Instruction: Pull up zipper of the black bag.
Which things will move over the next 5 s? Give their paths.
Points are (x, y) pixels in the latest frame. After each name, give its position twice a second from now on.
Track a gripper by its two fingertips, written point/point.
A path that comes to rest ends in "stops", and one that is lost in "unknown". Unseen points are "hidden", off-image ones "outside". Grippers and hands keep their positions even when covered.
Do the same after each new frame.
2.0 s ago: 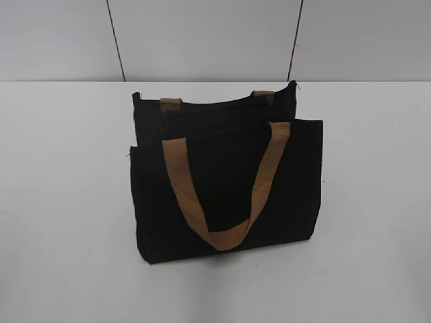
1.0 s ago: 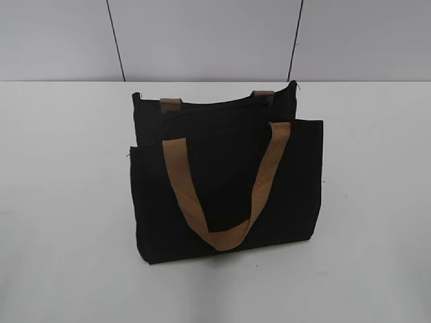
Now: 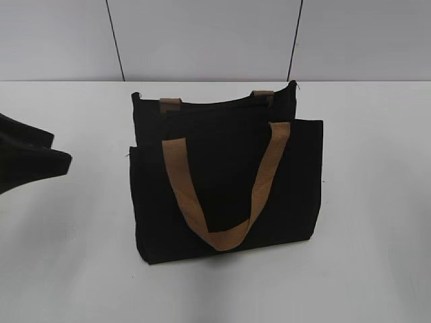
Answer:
metal zipper pull with ring: hidden hidden hidden hidden hidden (111, 120) (129, 115) (129, 114) hidden hidden hidden
robot's left gripper: (55, 140)/(68, 161) (109, 162)/(115, 186) (138, 175)/(142, 199) (155, 184)/(158, 206) (158, 191)/(158, 195) (128, 132)/(130, 136) (103, 96)/(105, 101) (102, 93)/(104, 98) (101, 93)/(104, 98) (101, 93)/(104, 98) (96, 78)/(99, 84)
robot's right gripper: outside outside outside outside outside outside (251, 81)/(280, 66) (135, 130)/(162, 119) (116, 127)/(144, 122) (119, 134)/(146, 129) (118, 138)/(145, 134)

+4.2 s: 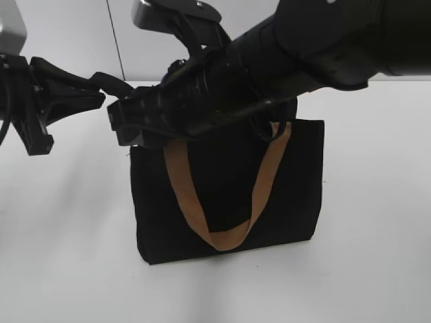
metal zipper pull with ring: hidden hidden hidden (133, 114) (133, 114) (134, 114) (134, 114) (134, 115) (144, 117) (170, 119) (220, 110)
robot's left gripper: (101, 93)/(104, 98) (100, 89)/(102, 94) (90, 83)/(92, 88) (77, 81)/(79, 86) (77, 81)/(79, 87) (77, 81)/(79, 87) (77, 81)/(80, 87) (77, 81)/(80, 87) (76, 96)/(78, 102) (65, 126)/(66, 131) (52, 144)/(53, 149)
robot's right gripper: (118, 135)/(145, 130) (119, 134)/(145, 130) (117, 136)/(145, 130) (137, 121)/(163, 113) (140, 120)/(161, 102) (130, 135)/(146, 116) (132, 139)/(148, 121) (140, 128)/(140, 128) (142, 123)/(142, 123) (191, 122)/(191, 122) (230, 100)/(230, 100)

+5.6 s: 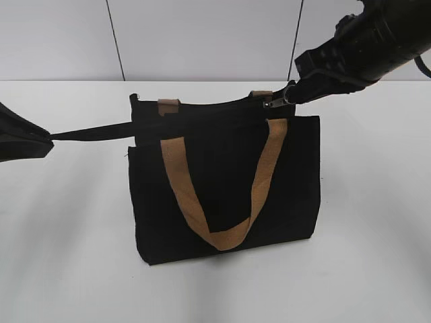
metal zipper pull with ring: (281, 100) (283, 105) (273, 111) stops
robot's left gripper: (51, 144)/(52, 149) (52, 143)/(53, 148) (49, 144)/(55, 159) (31, 152)/(49, 163) outside outside outside outside outside outside outside
robot's right gripper: (298, 98)/(298, 98) (311, 101)/(311, 101) (310, 103)/(332, 97) (330, 90)/(353, 80) (385, 77)/(413, 70) outside outside outside outside outside outside

